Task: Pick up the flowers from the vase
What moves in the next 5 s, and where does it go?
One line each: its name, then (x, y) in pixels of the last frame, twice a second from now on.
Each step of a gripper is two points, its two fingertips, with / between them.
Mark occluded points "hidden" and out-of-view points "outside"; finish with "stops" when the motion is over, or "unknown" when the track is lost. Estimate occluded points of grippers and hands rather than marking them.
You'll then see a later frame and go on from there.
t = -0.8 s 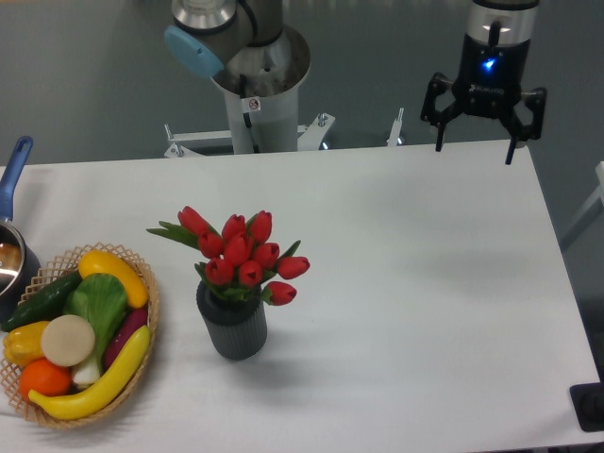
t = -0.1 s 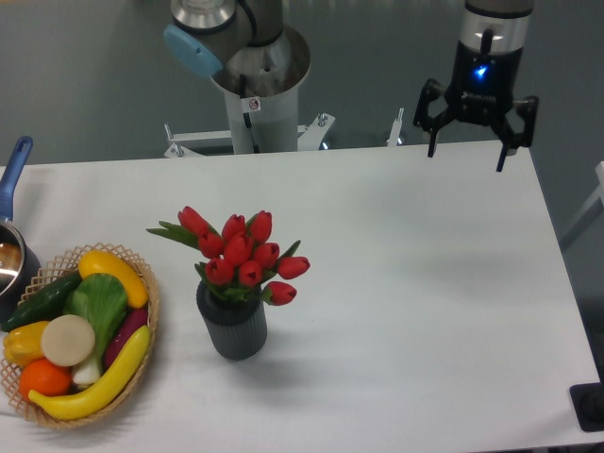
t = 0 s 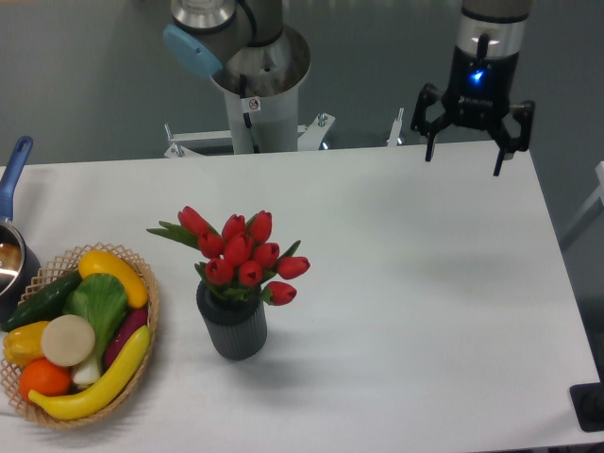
gripper: (492, 172)/(430, 159) (473, 200)/(413, 186) (424, 239)/(367, 217) (376, 259)/(328, 228) (318, 269)/(277, 232) (292, 275)/(253, 235) (273, 283)/(238, 241) (265, 285)/(230, 242) (258, 293)/(224, 249) (247, 298)/(214, 252) (233, 291)/(218, 269)

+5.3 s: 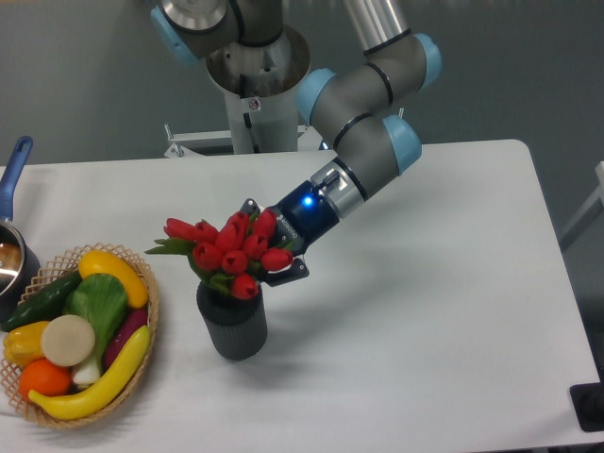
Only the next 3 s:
red tulip bouquet: (228, 256) (226, 230) (223, 205) (225, 183) (274, 176) (390, 198) (434, 222)
gripper: (233, 288)/(217, 266) (229, 266)/(210, 242) (230, 243)/(207, 218) (234, 216)/(208, 191) (295, 212)/(265, 192) (420, 227)/(388, 215) (467, 257)/(436, 247)

